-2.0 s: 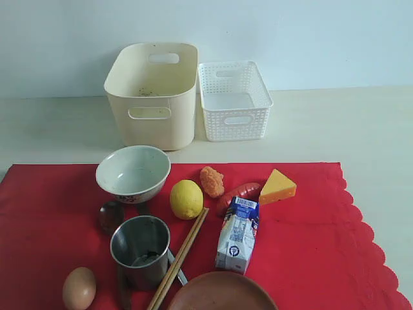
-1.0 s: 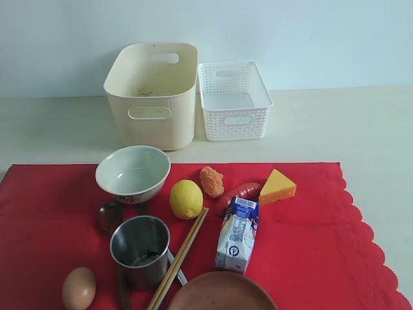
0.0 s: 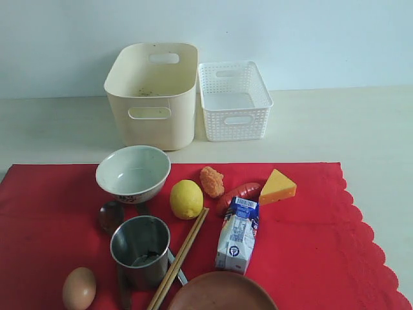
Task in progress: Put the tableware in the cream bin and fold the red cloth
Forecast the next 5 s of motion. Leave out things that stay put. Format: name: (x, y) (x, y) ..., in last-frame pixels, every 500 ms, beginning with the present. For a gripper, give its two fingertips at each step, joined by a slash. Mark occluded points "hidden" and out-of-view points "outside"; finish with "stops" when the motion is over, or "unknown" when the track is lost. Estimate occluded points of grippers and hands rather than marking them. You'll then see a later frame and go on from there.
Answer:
robot's right gripper: outside outside outside outside (391, 109)/(391, 109) (324, 204)/(336, 192) (303, 217)/(294, 170) (285, 212)/(274, 170) (276, 207)/(267, 171) (284, 201)/(273, 168) (286, 202)/(271, 166)

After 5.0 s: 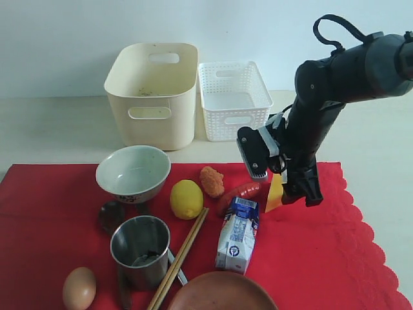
yellow cheese wedge: (280, 192) (279, 194) (268, 139) (257, 126) (245, 114) (237, 109) (236, 115) (235, 120) (237, 123) stops
white perforated basket: (235, 101) (235, 101) (235, 101) (235, 102) (235, 102) (236, 104) (237, 107) (237, 109) stops
robot's right gripper: (286, 202)/(271, 166) (285, 208)/(274, 180) (275, 153)/(285, 126) (263, 102)/(290, 84) (232, 90)/(255, 83) (222, 111)/(244, 106) (223, 122)/(245, 118) (222, 124)/(246, 122) (224, 100)/(250, 99) (237, 96)/(265, 93) (254, 101)/(284, 97)

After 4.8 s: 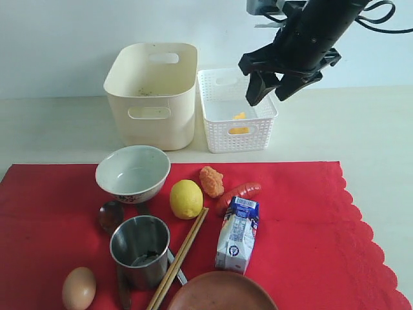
orange fried nugget: (212, 181) (212, 181) (212, 181) (212, 181) (212, 181) (212, 181) (212, 181) (212, 181) (212, 171) (208, 121) (209, 62)
robot's right gripper: (248, 102)/(277, 98) (237, 114)/(266, 112) (213, 155)/(237, 147) (213, 174)/(237, 163) (204, 190)/(227, 178) (204, 190)/(228, 178) (203, 187)/(228, 177) (199, 187)/(225, 180) (204, 188)/(222, 184) (196, 137)/(216, 134) (200, 66)/(221, 61)

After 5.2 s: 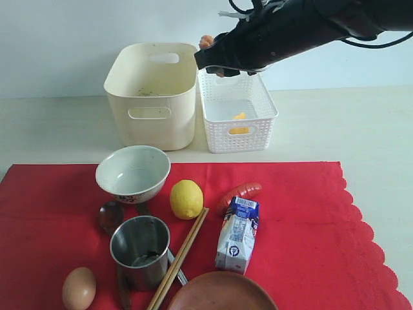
orange fried nugget: (212, 56) (214, 72) (220, 106) (220, 118) (220, 120) (220, 120) hidden (220, 120) (220, 120) (220, 120) hidden
yellow lemon: (187, 200) (187, 200) (187, 200) (187, 200) (187, 200) (187, 200) (187, 200) (187, 200) (189, 197) (194, 181) (201, 146)
robot's right gripper: (205, 67)/(226, 62) (207, 81)/(224, 77) (218, 116)/(233, 109) (209, 105)/(242, 92) (228, 99)/(269, 88) (192, 164)/(226, 138) (170, 198)/(204, 173) (166, 201)/(201, 179) (169, 208)/(203, 186) (174, 213)/(201, 196) (177, 190)/(205, 171)

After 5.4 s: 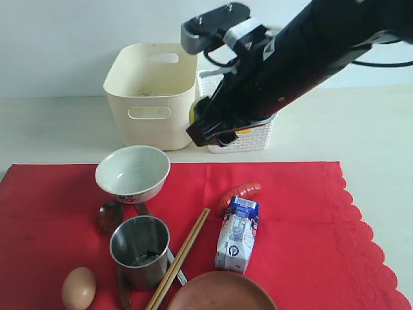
yellow lemon: (208, 118) (226, 70) (245, 70) (239, 90) (236, 105) (241, 111) (247, 114) stops
robot's right gripper: (194, 139)/(225, 118) (208, 91)/(244, 71) (228, 80)/(256, 72) (217, 105)/(242, 97) (219, 112)/(244, 105) (220, 99)/(251, 90) (237, 78)/(272, 68) (247, 98)/(284, 89) (257, 160)/(294, 148) (222, 216)/(259, 193) (208, 236)/(267, 224)

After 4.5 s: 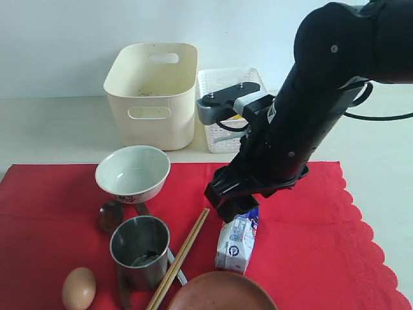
blue and white milk carton: (237, 235) (237, 235) (241, 235) (245, 236) (245, 236) (251, 234) (259, 176) (260, 146) (243, 117) (249, 82) (237, 75)
robot's right gripper: (222, 216)/(259, 193) (208, 236)/(267, 224) (212, 243)/(262, 235) (225, 239)/(258, 234) (225, 244)/(259, 237) (227, 244)/(258, 232) (237, 185)/(270, 171) (236, 156)/(270, 143) (219, 123)/(252, 113) (228, 86)/(258, 81) (216, 77)/(241, 69)

